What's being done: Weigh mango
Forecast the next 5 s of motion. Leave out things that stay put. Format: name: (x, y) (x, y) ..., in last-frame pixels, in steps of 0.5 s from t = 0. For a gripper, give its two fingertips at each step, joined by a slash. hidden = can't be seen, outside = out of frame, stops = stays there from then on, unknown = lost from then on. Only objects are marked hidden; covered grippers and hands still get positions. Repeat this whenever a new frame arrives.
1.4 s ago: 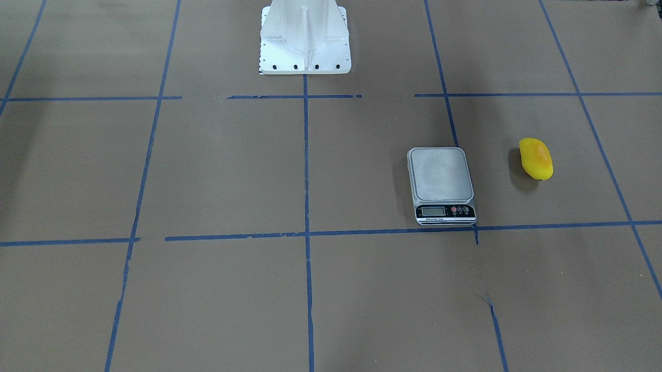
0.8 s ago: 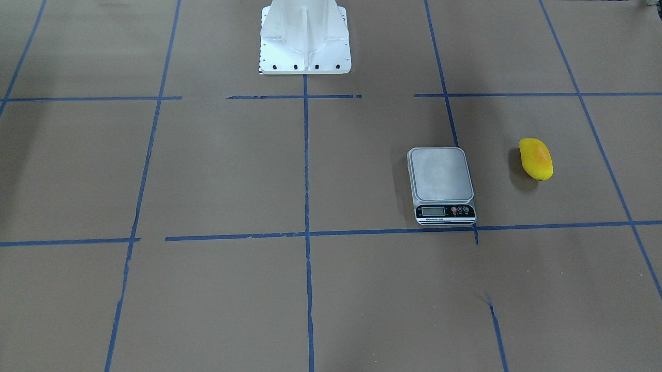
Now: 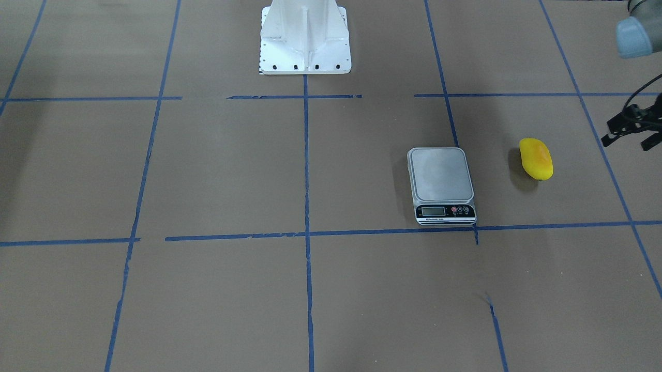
yellow mango: (536, 159) (536, 159) (536, 159) (536, 159) (507, 158) (469, 163) (447, 167) stops
robot's left gripper: (644, 148)/(606, 144) (561, 158)/(527, 158) (553, 161)/(520, 163) (551, 163)/(522, 165) (524, 160)/(501, 160) (480, 170)/(457, 172) (456, 172)/(433, 175) (459, 172)/(433, 175) (525, 173)/(486, 173) outside/(638, 147) outside

